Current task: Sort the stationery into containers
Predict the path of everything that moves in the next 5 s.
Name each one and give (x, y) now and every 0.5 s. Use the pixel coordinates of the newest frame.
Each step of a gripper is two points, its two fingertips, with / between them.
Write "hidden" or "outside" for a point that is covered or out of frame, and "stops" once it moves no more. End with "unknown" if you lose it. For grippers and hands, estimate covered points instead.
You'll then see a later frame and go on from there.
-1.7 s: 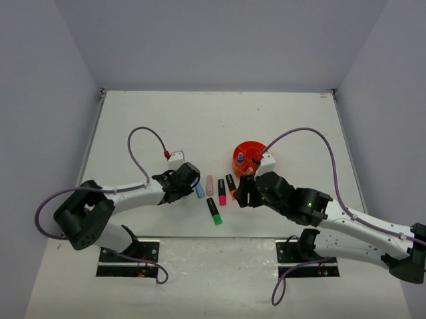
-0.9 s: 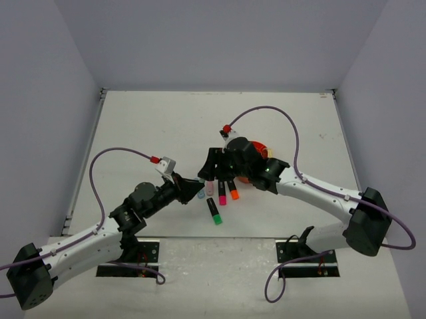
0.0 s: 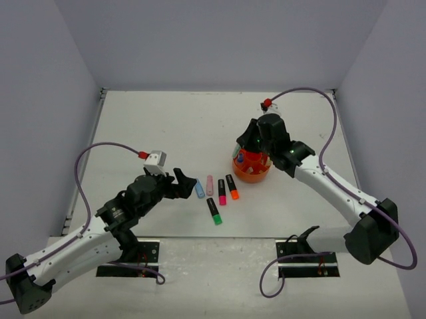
pale green correction tape: (238, 148) (246, 141) (251, 141) (251, 145) hidden hidden hidden hidden hidden hidden hidden
light blue correction tape: (198, 188) (198, 188) (198, 188) (198, 188) (198, 188) (198, 189) (195, 190) (196, 189) (203, 184) (207, 187) (222, 168)
robot's left gripper: (175, 177)/(195, 180) (170, 184)/(191, 185) (168, 186)/(190, 187) (168, 187)/(189, 187) (176, 195)/(198, 191) (186, 190)/(201, 188) (195, 189)/(197, 188) (193, 191)/(196, 191) (204, 181)/(206, 182) (208, 185)/(211, 187) (196, 178)/(214, 186)
robot's right gripper: (240, 140)/(242, 140) (253, 125)/(255, 126) (253, 135)/(255, 136) (249, 137)/(260, 139) (261, 121)/(276, 124) (257, 135)/(271, 137) (255, 137)/(269, 138) (238, 146)/(250, 144) (210, 177)/(217, 173) (206, 181)/(210, 179) (210, 172)/(211, 172)

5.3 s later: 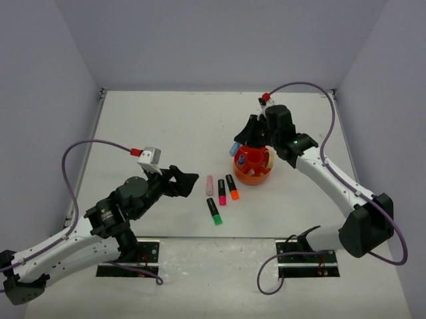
light blue correction tape: (237, 146) (254, 134) (255, 144) (245, 154) (245, 154) (245, 154) hidden hidden hidden hidden hidden
light pink correction tape: (210, 185) (210, 185) (210, 185) (210, 185) hidden hidden hidden hidden hidden (223, 179) (231, 163)
robot's left gripper: (177, 171)/(197, 175) (164, 177)/(185, 179) (166, 180)/(187, 183) (174, 182)/(197, 186) (203, 184)/(218, 187) (206, 185)/(217, 187) (208, 187)/(212, 188) (206, 186)/(210, 186) (219, 177)/(222, 179) (221, 179)/(225, 181) (199, 172)/(219, 179)
robot's right gripper: (236, 139)/(238, 139) (256, 128)/(258, 129) (256, 138)/(258, 139) (254, 135)/(264, 137) (273, 128)/(285, 131) (269, 140)/(281, 142) (264, 142)/(277, 143) (238, 155)/(252, 151) (217, 168)/(231, 166) (220, 167)/(222, 166) (232, 145)/(234, 145)

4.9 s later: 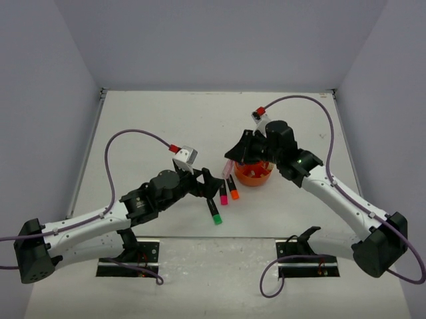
light pink correction tape: (228, 168) (254, 128) (253, 139) (252, 143) (251, 145) (251, 146) (252, 147) (261, 144) (264, 146) stops
robot's left gripper: (203, 172)/(222, 180) (177, 173)/(198, 177) (175, 176)/(197, 179) (175, 178)/(197, 181) (175, 179)/(197, 182) (175, 181)/(196, 183) stops
robot's right gripper: (227, 154)/(229, 154) (255, 117)/(257, 117) (254, 131)/(256, 132) (254, 131)/(256, 131) (253, 133)/(255, 134) (252, 134)/(254, 134) (252, 136)/(254, 136) (263, 129)/(265, 130) (268, 136)/(270, 136) (268, 140)/(271, 141) (268, 138)/(272, 140)

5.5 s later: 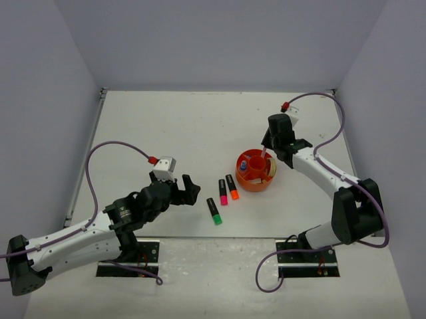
light pink correction tape: (265, 150) (264, 151) (263, 153) (260, 153) (258, 153) (255, 153) (254, 153) (256, 153) (254, 158) stops
robot's right gripper: (266, 138)/(271, 140) (266, 141)/(268, 142) (265, 142)/(267, 142) (256, 136)/(258, 136) (252, 143)/(253, 142) (251, 147)/(254, 145) (250, 151)/(252, 150) (255, 152)/(256, 151) (255, 158)/(257, 156) (257, 159)/(260, 157) (263, 147)/(287, 143)

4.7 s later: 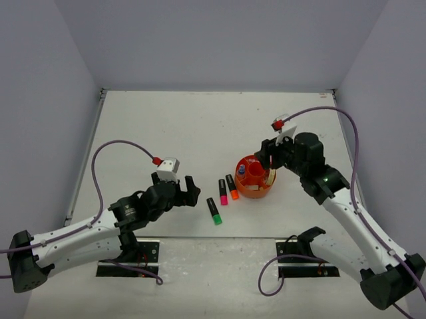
black highlighter with green cap: (214, 211) (214, 211) (213, 211) (209, 211) (206, 210) (209, 196) (214, 188) (216, 183) (233, 174) (257, 167) (261, 172)
robot's left gripper: (177, 186)/(199, 189) (192, 198)/(216, 197) (198, 206)/(216, 204) (207, 205)/(215, 204) (202, 201)/(207, 200) (204, 185)/(209, 182) (209, 180)/(213, 177) (210, 178)/(214, 174) (192, 182)/(210, 169) (170, 180)/(192, 171) (175, 181)/(200, 179)
robot's right gripper: (256, 153)/(267, 148) (269, 153)/(293, 153) (265, 162)/(288, 160) (260, 169)/(280, 164) (247, 196)/(259, 189) (228, 211)/(235, 205) (214, 195)/(221, 193) (215, 193)/(217, 192) (233, 181)/(236, 181) (260, 178)/(263, 177) (265, 179)/(268, 179)

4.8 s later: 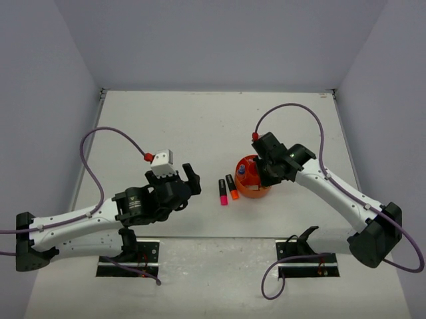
black highlighter with pink cap: (223, 192) (223, 192) (223, 192) (223, 192) (223, 192) hidden hidden hidden (218, 191) (206, 195) (206, 192)
robot's left gripper: (173, 180)/(198, 176) (176, 180)/(201, 178) (176, 180)/(201, 179) (175, 182)/(199, 180) (177, 183)/(201, 181) (187, 185)/(212, 183) (209, 193)/(228, 192) (213, 188)/(227, 187) (216, 186)/(222, 185) (201, 188)/(206, 187) (201, 181)/(205, 178)
robot's right gripper: (263, 183)/(266, 183) (265, 182)/(267, 181) (265, 183)/(268, 183) (261, 180)/(269, 178) (260, 180)/(270, 177) (262, 166)/(275, 163) (268, 168)/(288, 164) (268, 172)/(287, 167) (263, 176)/(280, 170) (251, 193)/(263, 185) (221, 213)/(230, 206)

